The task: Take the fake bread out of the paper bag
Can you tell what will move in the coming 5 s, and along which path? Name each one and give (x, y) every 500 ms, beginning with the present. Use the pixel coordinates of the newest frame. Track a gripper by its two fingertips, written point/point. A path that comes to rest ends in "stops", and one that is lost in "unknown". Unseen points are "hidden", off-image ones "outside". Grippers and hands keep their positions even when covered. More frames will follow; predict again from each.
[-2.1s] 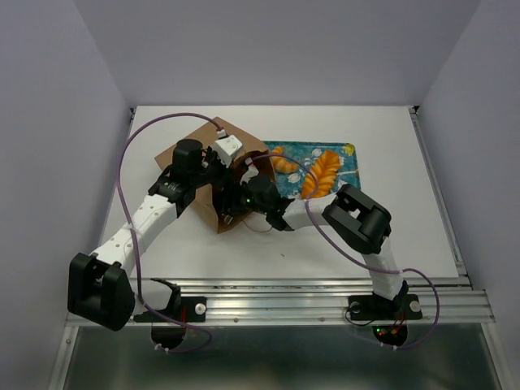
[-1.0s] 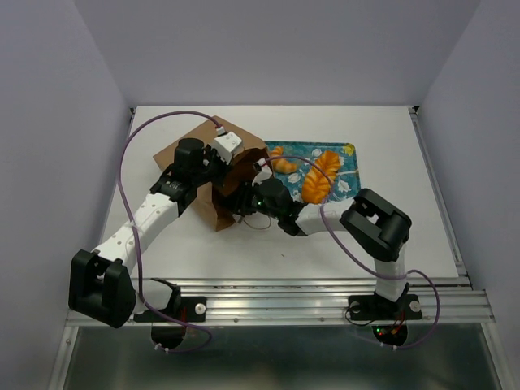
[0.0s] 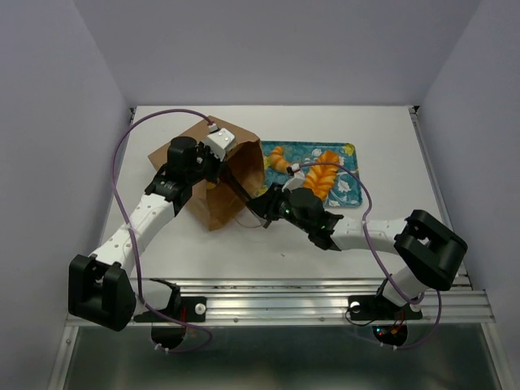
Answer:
brown paper bag: (210, 171) (211, 170) (213, 168) (213, 167) (214, 165) (215, 160) (218, 163) (218, 165) stops
round bread roll: (209, 180) hidden hidden (215, 180) (216, 180) hidden (219, 183) (215, 182) hidden hidden hidden
metal tongs: (242, 197) (237, 199) (237, 203) (237, 203) (232, 205) (233, 206) (241, 205) (246, 209) (245, 206) (243, 196) (238, 193)
robot's right gripper: (247, 202)/(251, 202) (235, 199)/(249, 198) (233, 205)/(252, 197) (238, 221)/(252, 203) (231, 225)/(245, 206) (236, 220)/(248, 207) (244, 216)/(254, 207) (251, 228)/(262, 217) (250, 218)/(257, 213) (246, 204)/(255, 198) (241, 205)/(253, 195)

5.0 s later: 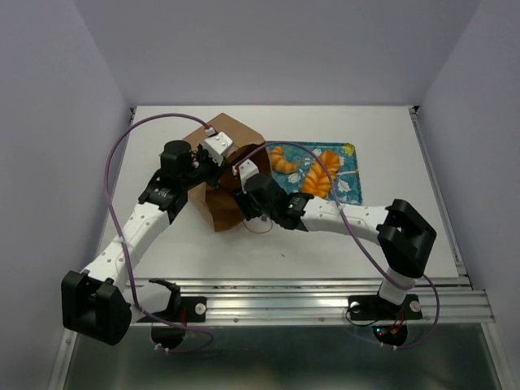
brown paper bag: (218, 169) (219, 169) (218, 169) (217, 169) (215, 164) (207, 163) (199, 165) (181, 159) (179, 160) (190, 145) (192, 124)
round bread roll: hidden hidden hidden hidden hidden hidden (277, 168) (278, 181) (275, 186) stops
metal tongs: (239, 193) (231, 195) (227, 197) (228, 196) (244, 189) (275, 192) (301, 197) (292, 204) (285, 207) (293, 193) (324, 157)
robot's left gripper: (229, 163)/(229, 163) (231, 164)/(231, 164) (230, 164)/(230, 164) (229, 163)/(229, 163) (230, 162)/(230, 162) (227, 162)/(227, 162) (215, 152)/(215, 152) (194, 140)/(194, 140) (193, 142)/(193, 142) (185, 120)/(185, 120) (167, 105)/(167, 105)
robot's right gripper: (241, 205)/(253, 196) (232, 209)/(245, 199) (227, 212)/(240, 201) (227, 212)/(235, 205) (242, 195)/(251, 190) (274, 217)/(282, 212) (307, 206)/(317, 204) (291, 216)/(300, 213) (280, 220)/(297, 214) (284, 205)/(298, 201) (323, 168)/(338, 169)

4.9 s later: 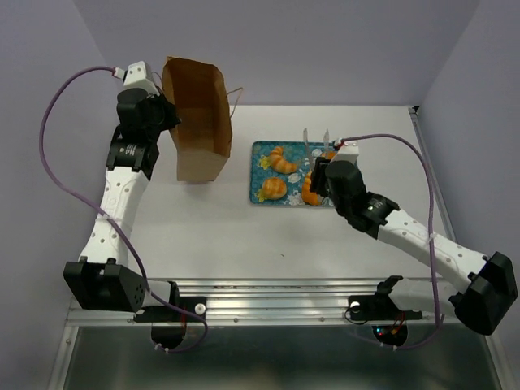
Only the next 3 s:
brown paper bag: (198, 121) (165, 136) (181, 129) (196, 120) (193, 124) stops
metal tongs: (317, 161) (353, 140) (370, 143) (382, 142) (385, 150) (379, 160) (379, 160)
robot's left gripper: (173, 106)/(173, 106) (163, 114)/(163, 114) (166, 107)/(166, 107) (175, 100)/(175, 100) (168, 107)/(174, 103) (152, 103)/(170, 94) (126, 106)/(151, 95)
robot's right gripper: (312, 174)/(326, 174) (345, 148)/(359, 152) (363, 150)/(377, 155) (375, 148)/(389, 152) (377, 157)/(392, 161) (372, 160)/(395, 166) (394, 138)/(419, 151)

